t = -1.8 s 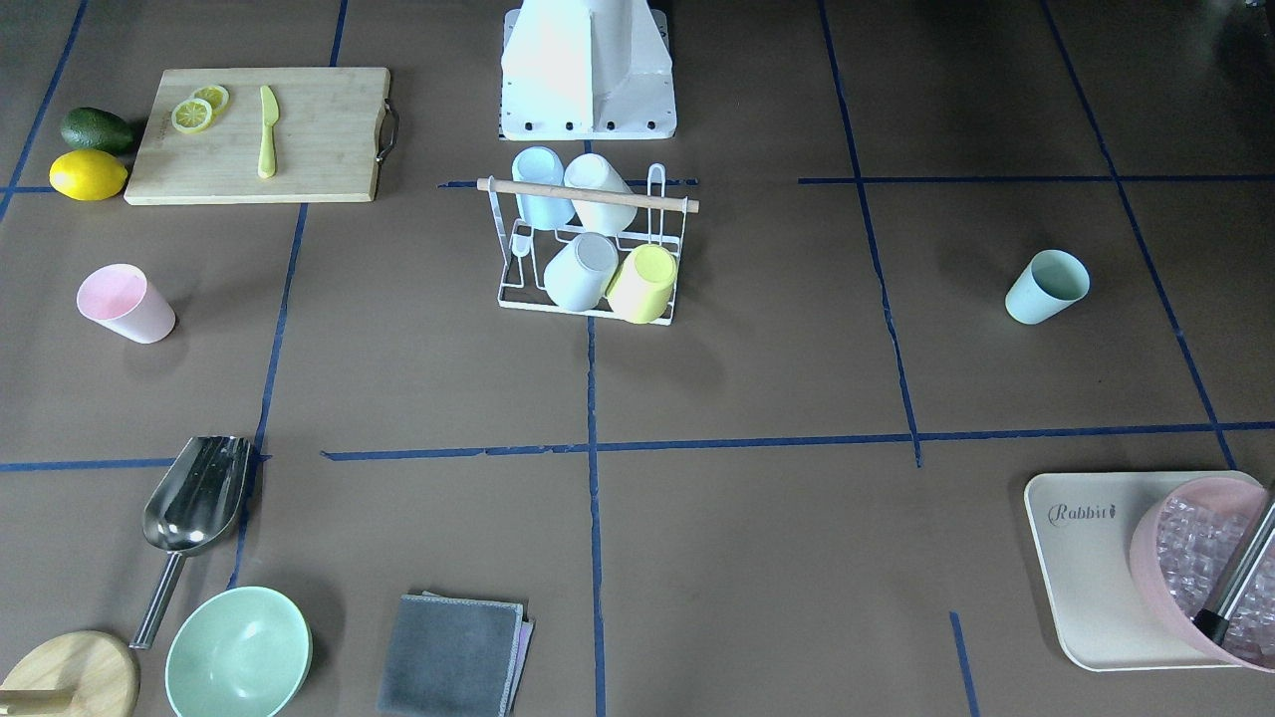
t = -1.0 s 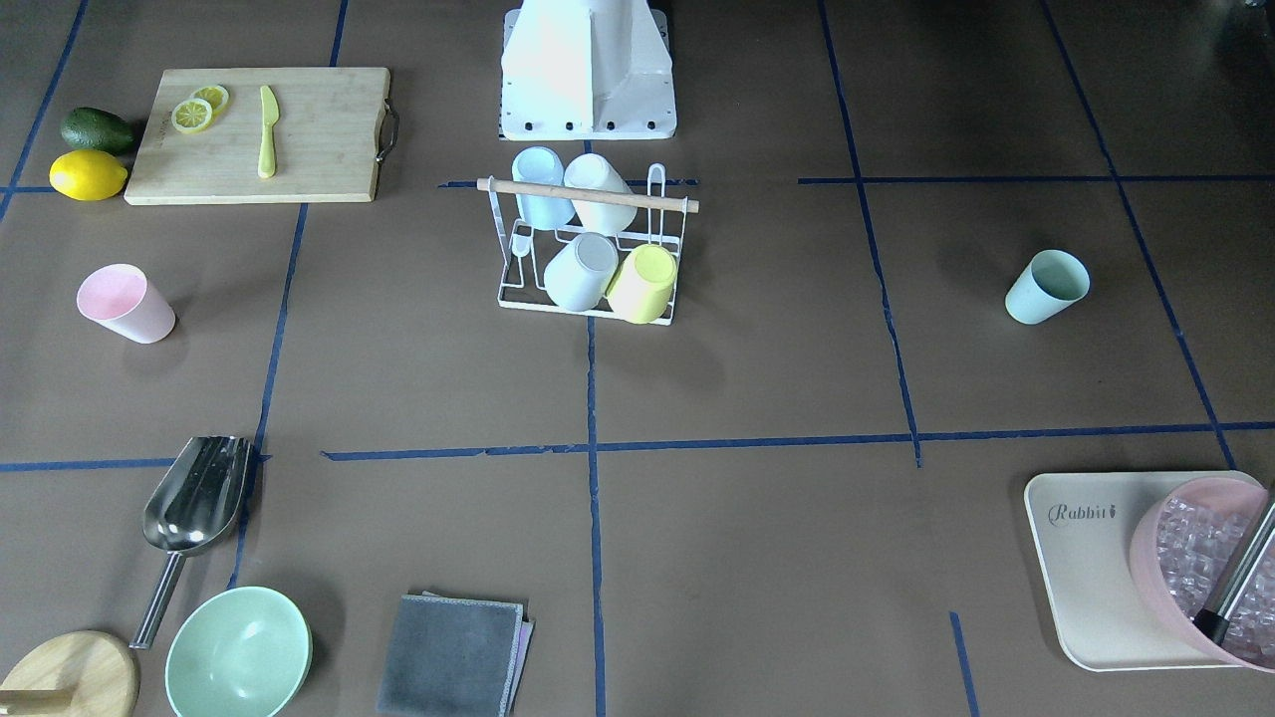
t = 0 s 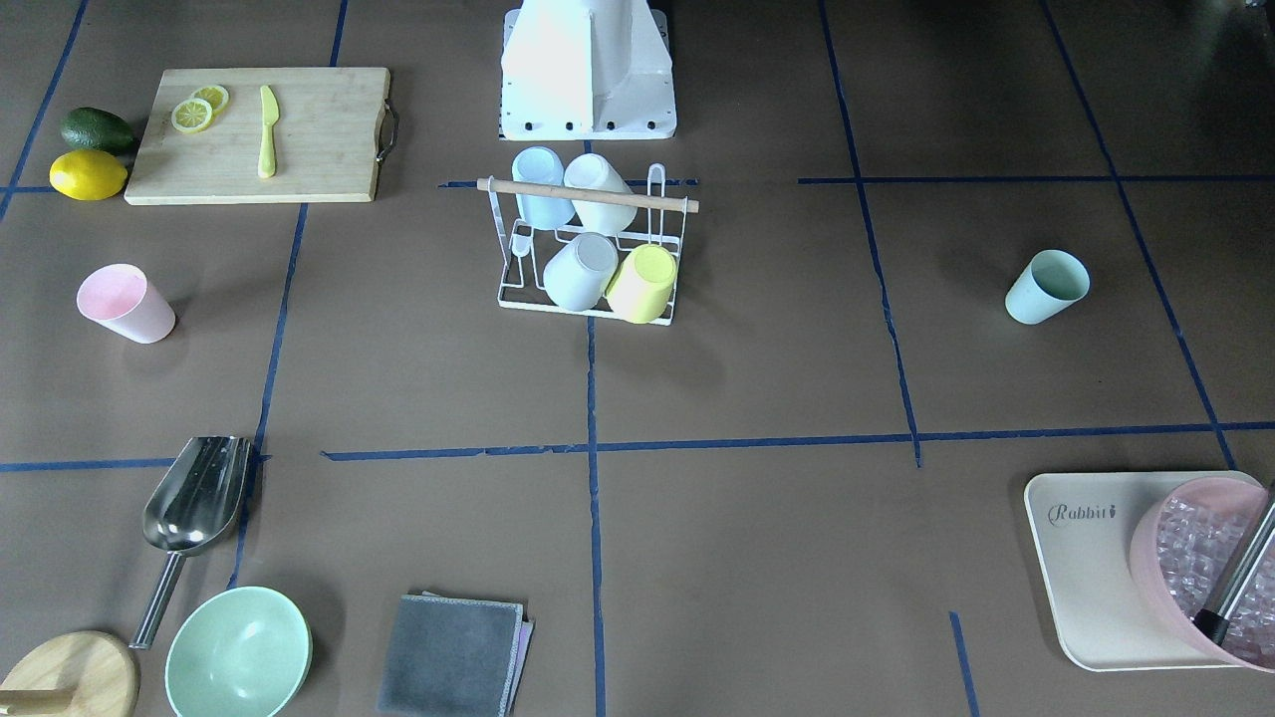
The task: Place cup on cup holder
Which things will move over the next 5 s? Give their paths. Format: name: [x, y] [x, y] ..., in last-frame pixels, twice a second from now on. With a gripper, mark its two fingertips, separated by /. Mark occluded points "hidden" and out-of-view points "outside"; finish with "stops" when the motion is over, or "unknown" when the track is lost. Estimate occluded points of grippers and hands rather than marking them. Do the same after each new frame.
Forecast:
robot's left gripper: outside outside/[1214, 268] [1178, 299]/[1100, 293] [1101, 312]/[1030, 305] [1101, 315]/[1031, 306] [1099, 318]/[1032, 308] [1083, 313]/[1016, 303] [1075, 301]/[1010, 293] [1070, 291]/[1006, 285] [1069, 285]/[1007, 279] [1063, 269]/[1016, 265]
robot's right gripper: outside outside [60, 388]/outside [108, 364]/[28, 364] [132, 338]/[55, 339] [143, 327]/[68, 331] [150, 325]/[76, 330] [170, 318]/[98, 324] [183, 304]/[113, 312] [168, 297]/[115, 303] [164, 297]/[111, 302]

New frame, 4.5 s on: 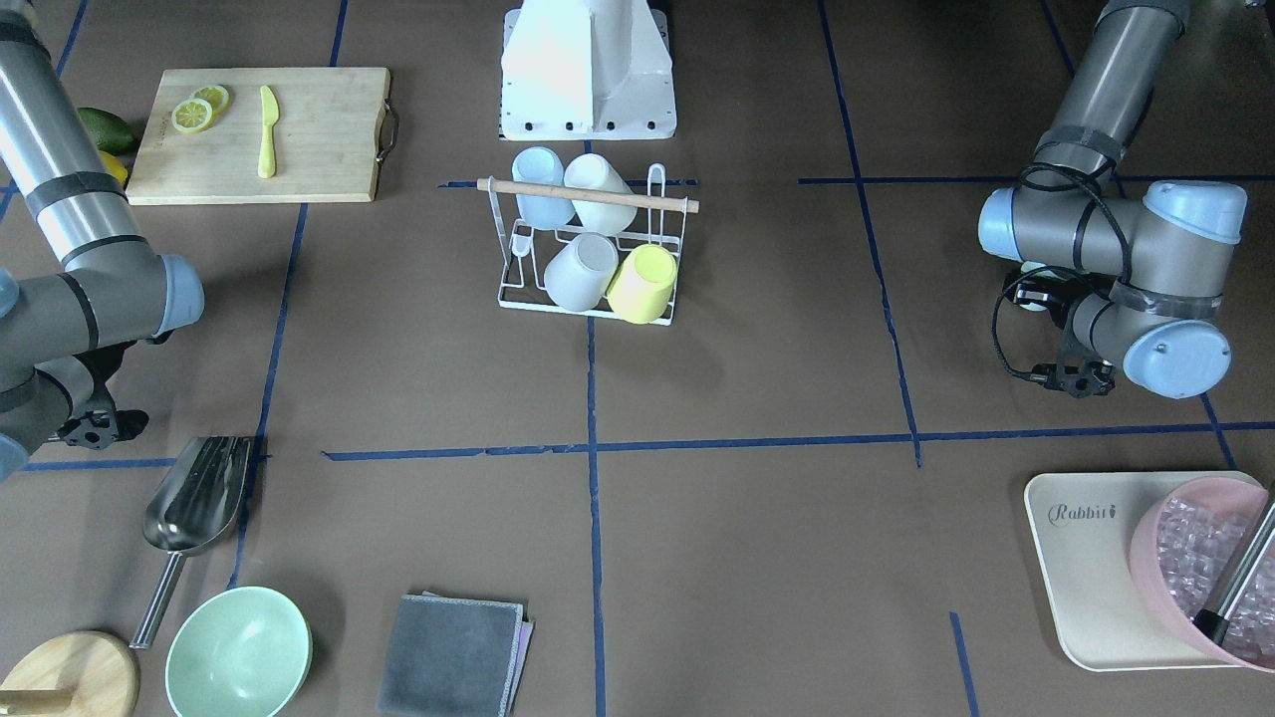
pink cup: hidden hidden hidden [120, 287] [157, 326] [199, 371] [248, 383] [303, 373] [359, 361] [440, 298] [473, 272]
mint green cup: [1046, 287] [1038, 296] [1029, 306] [1021, 316] [958, 323] [886, 330] [810, 278] [729, 187] [654, 101] [670, 90] [665, 111]
robot's left gripper: [1068, 284]/[1008, 278] [1063, 268]/[1016, 264] [1077, 270]/[1027, 263] [1043, 323]/[992, 301] [989, 341]/[939, 304] [906, 376]/[861, 329] [794, 349]/[755, 298] [665, 225]/[637, 174] [647, 131]/[623, 83] [664, 117]/[641, 69] [656, 124]/[633, 79]
robot's right gripper: [167, 297]/[116, 302] [163, 298]/[110, 303] [160, 300]/[103, 313] [183, 292]/[125, 313] [209, 326]/[158, 361] [250, 360]/[210, 410] [291, 381]/[260, 440] [333, 383]/[302, 447] [414, 346]/[380, 411] [496, 280]/[459, 348] [525, 202]/[499, 277]

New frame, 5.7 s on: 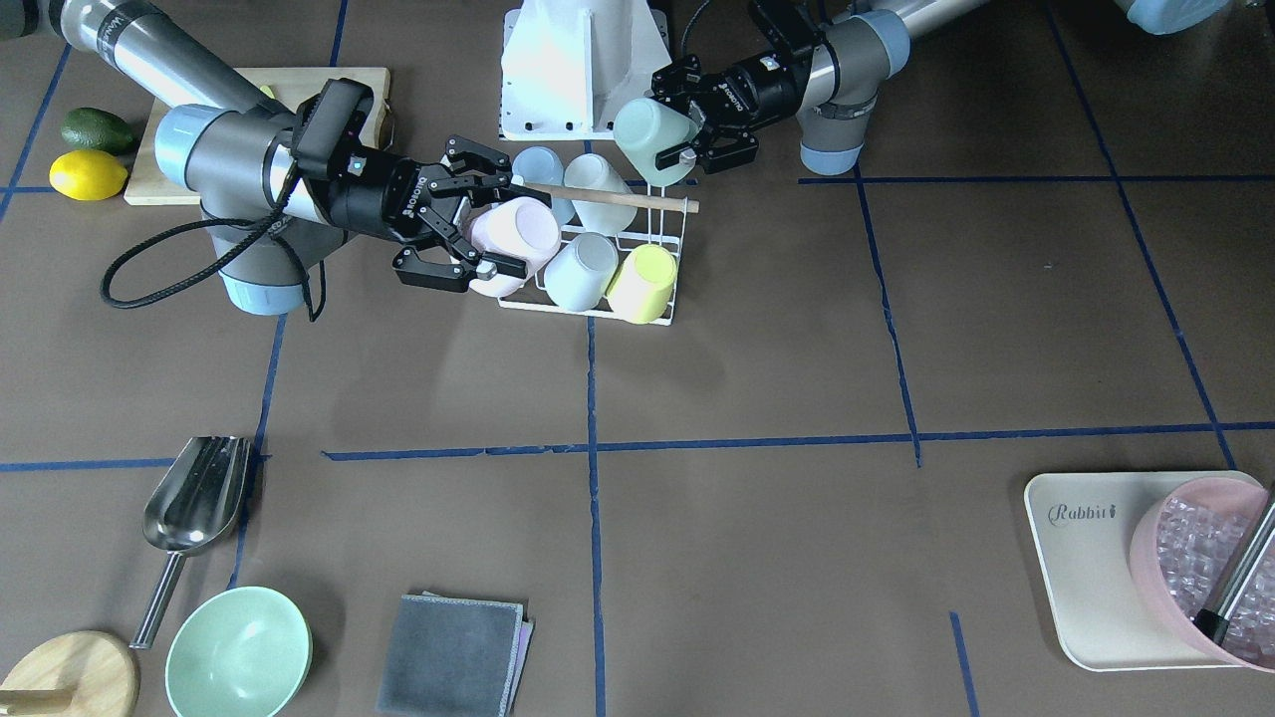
pink cup: [512, 241] [527, 223] [542, 205] [537, 207] [534, 212] [532, 217] [527, 237] [522, 259] stops
mint green cup: [655, 141] [652, 149] [650, 157] [653, 159] [653, 175] [653, 193] stops
robot's left gripper: [651, 164]/[623, 122] [646, 178]/[618, 138] [646, 183]/[619, 143] [650, 185]/[623, 145] [657, 187]/[626, 141] [666, 186]/[628, 131] [697, 183]/[647, 125] [762, 242]/[689, 191] [832, 315]/[751, 268] [928, 330]/[850, 282] [1050, 306]/[965, 277]
robot's right gripper: [555, 208]/[533, 268] [584, 185]/[569, 241] [579, 180]/[567, 233] [572, 182]/[559, 234] [567, 187]/[554, 240] [565, 191]/[552, 243] [561, 179]/[544, 250] [558, 190]/[538, 262] [555, 243]/[526, 316] [540, 312]/[501, 385] [516, 373]/[465, 442]

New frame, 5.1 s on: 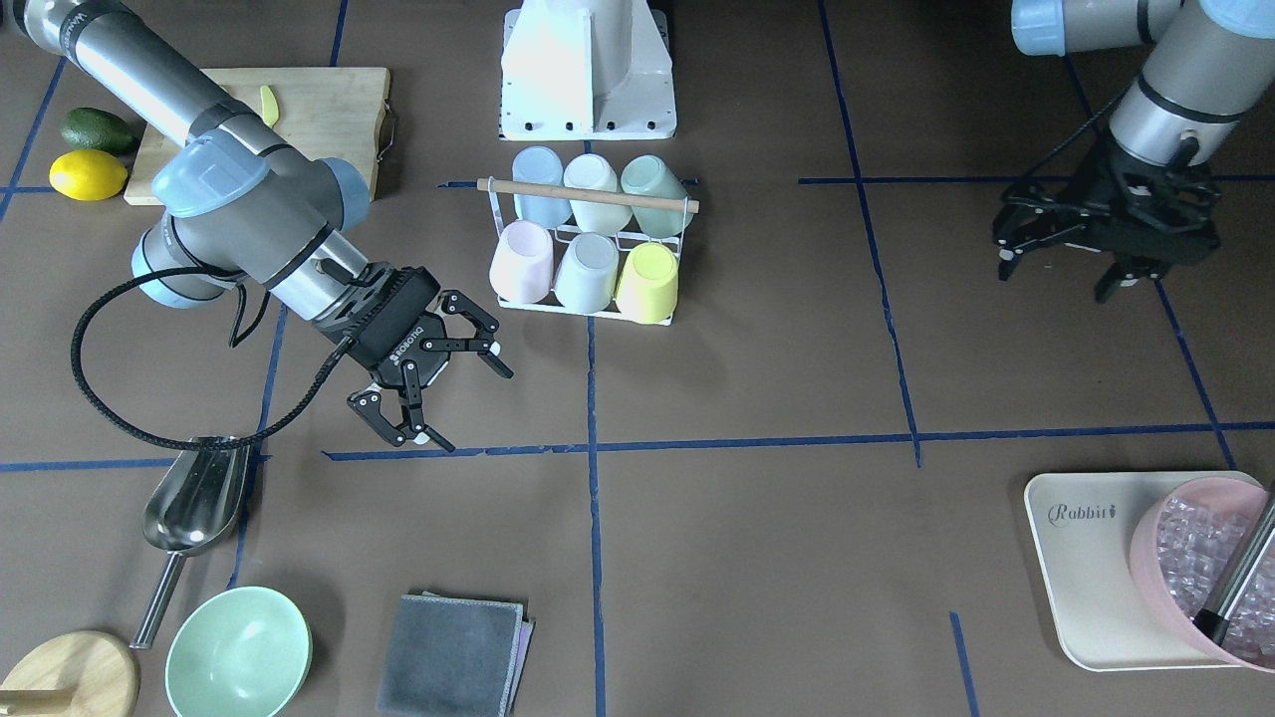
robot's left gripper: [1091, 299]/[1004, 279] [1265, 252]/[1172, 254] outside/[1273, 251] outside outside outside outside outside outside outside outside
robot's right gripper: [509, 382]/[455, 449] [447, 408]/[378, 465] [345, 439]/[259, 482] [276, 415]/[190, 449] [177, 395]/[95, 418] [71, 386]/outside outside outside outside stops

